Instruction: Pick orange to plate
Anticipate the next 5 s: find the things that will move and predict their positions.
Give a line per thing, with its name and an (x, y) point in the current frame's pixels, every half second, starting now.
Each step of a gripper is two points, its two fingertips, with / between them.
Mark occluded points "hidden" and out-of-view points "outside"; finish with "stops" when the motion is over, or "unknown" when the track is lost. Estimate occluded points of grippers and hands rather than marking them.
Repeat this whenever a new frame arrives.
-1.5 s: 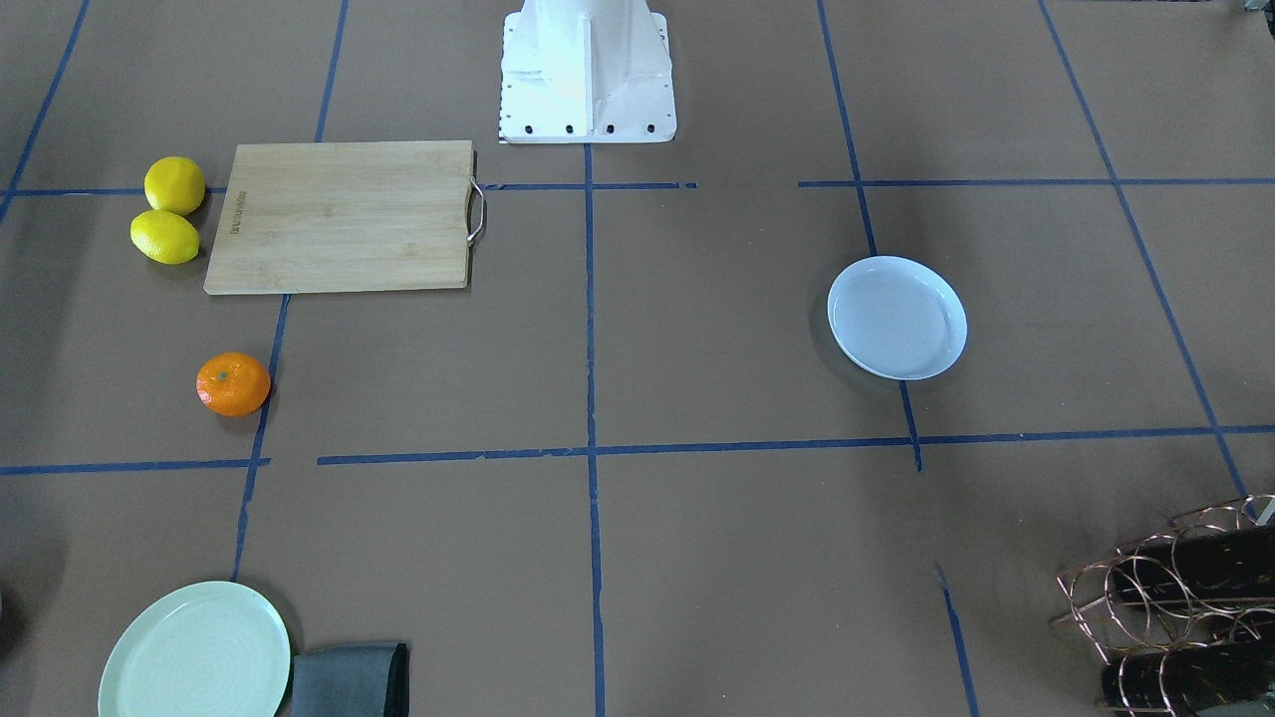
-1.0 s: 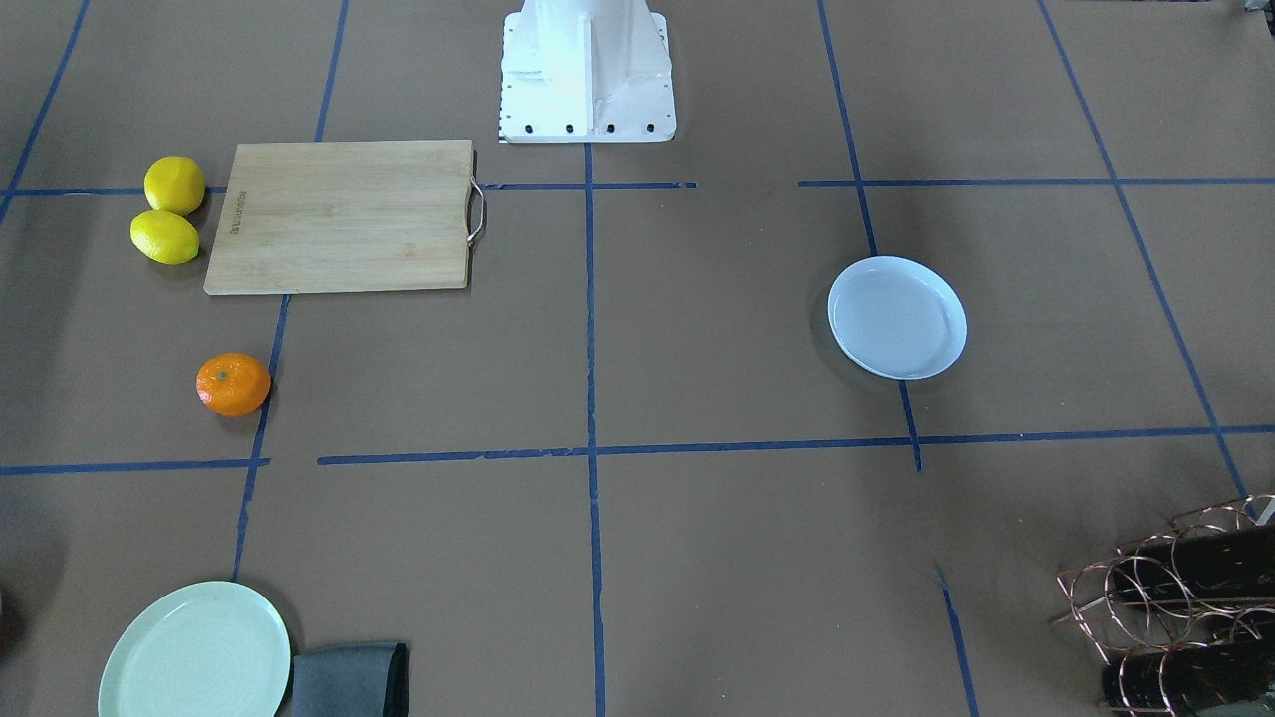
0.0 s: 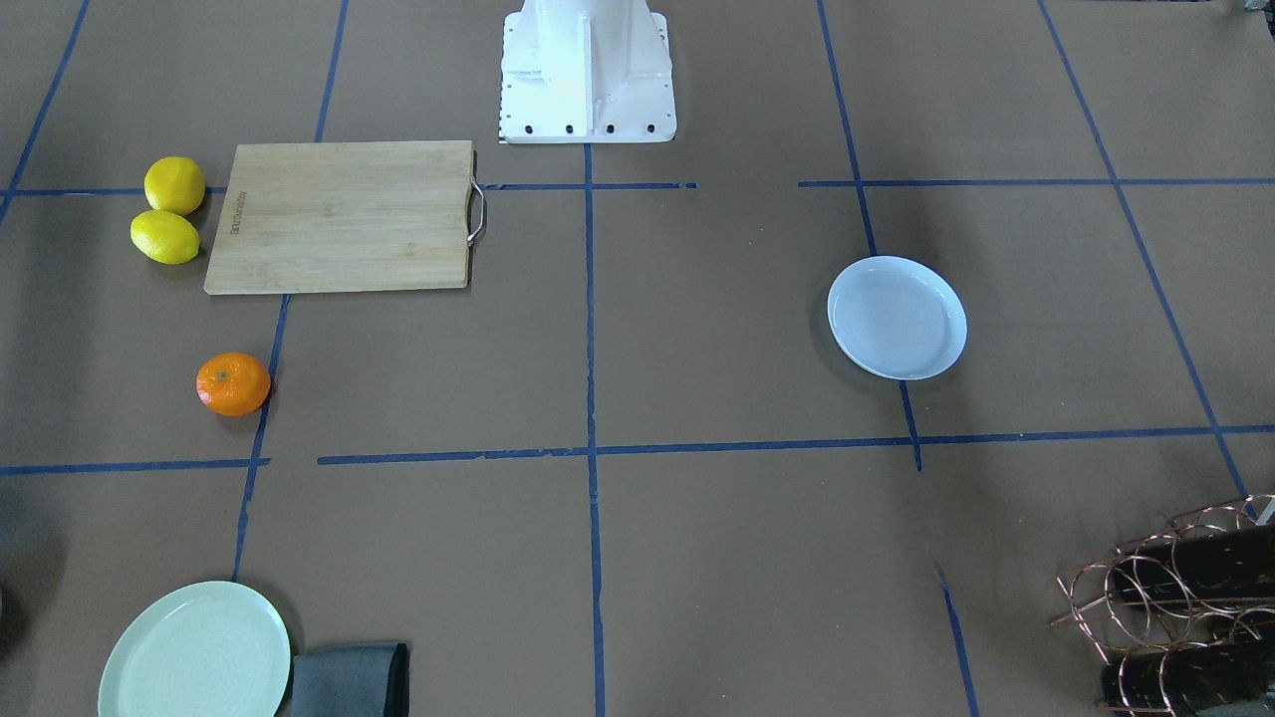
pale blue plate: (896, 317) (896, 317) (896, 317) (896, 317) (896, 317) (891, 321) (884, 326) (828, 346) (729, 379) (631, 412) (608, 394)
robot's left gripper: outside outside (1172, 346)/(1099, 320) (1062, 356)/(998, 345) (1004, 348)/(947, 339) (982, 347)/(939, 340) (962, 346)/(946, 343) (926, 339)/(925, 339) (833, 371)/(832, 370) (714, 415)/(712, 415) (664, 391)/(662, 391)

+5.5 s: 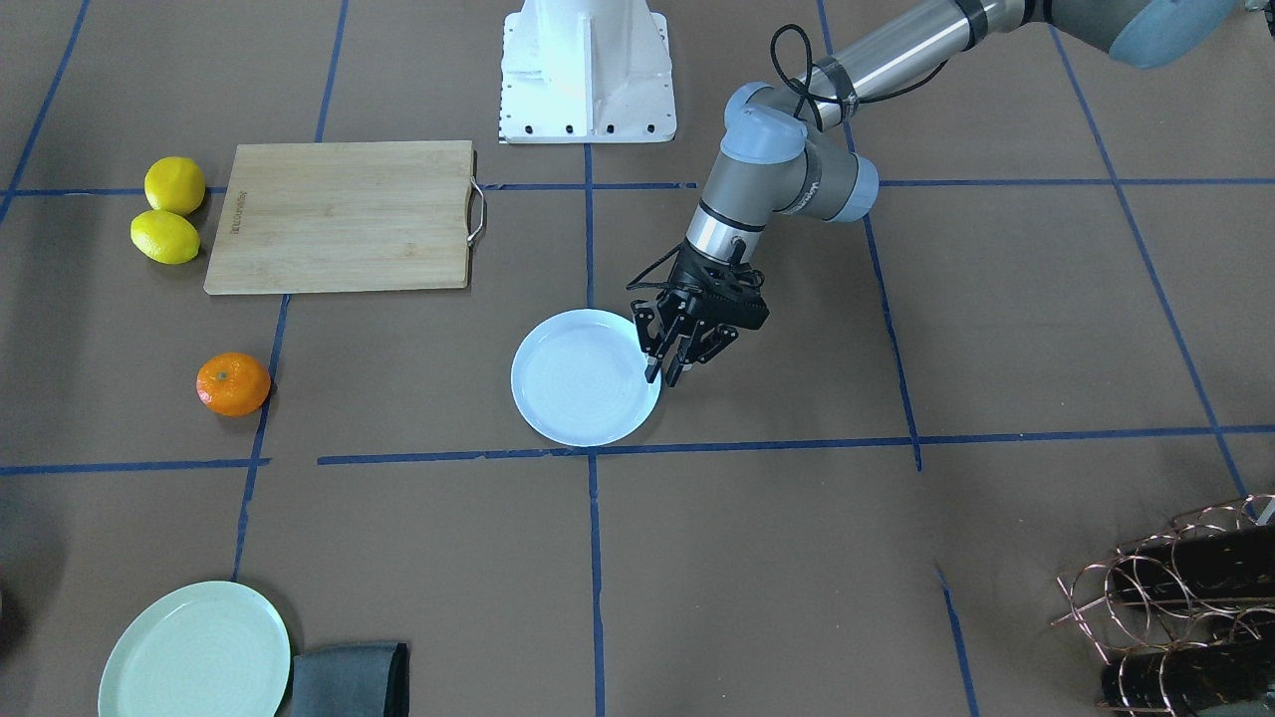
orange: (233, 382) (233, 382) (233, 382) (233, 382) (233, 382) (233, 382) (233, 382) (233, 382) (233, 382) (233, 382) (290, 385)
robot's left gripper: (659, 383)/(653, 382) (720, 388)/(654, 370) (963, 413)/(879, 385) outside/(1200, 349) outside outside stops
robot's right gripper: outside outside outside outside outside outside (135, 331)/(48, 366) (248, 363)/(166, 388) (270, 375)/(194, 399) (274, 376)/(200, 398) (276, 383)/(212, 402)

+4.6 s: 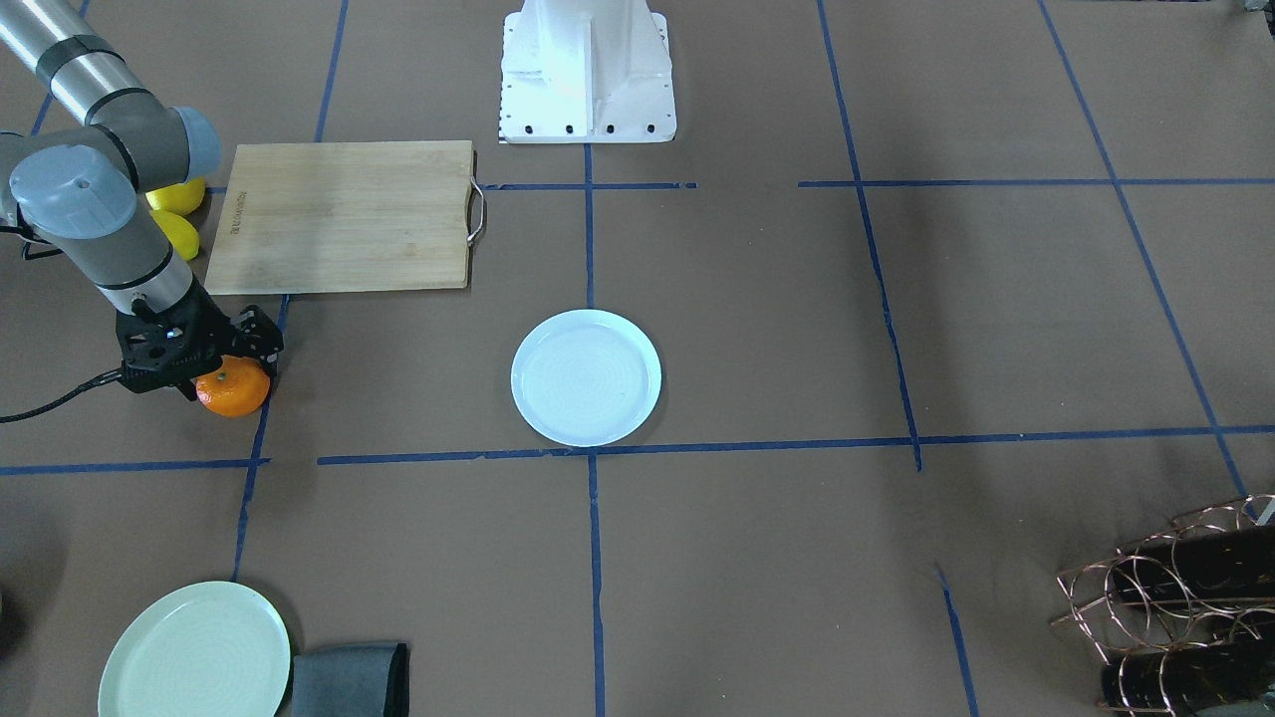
orange: (233, 382) (311, 386) (392, 386) (479, 379) (567, 372) (586, 370) stops
robot's right gripper: (276, 376)/(203, 398) (288, 387)/(228, 405) (485, 386)/(427, 401) (608, 370)/(549, 378) (620, 375)/(563, 381) (627, 371)/(557, 378) (556, 374)/(476, 385) (203, 377)/(102, 409) outside outside outside

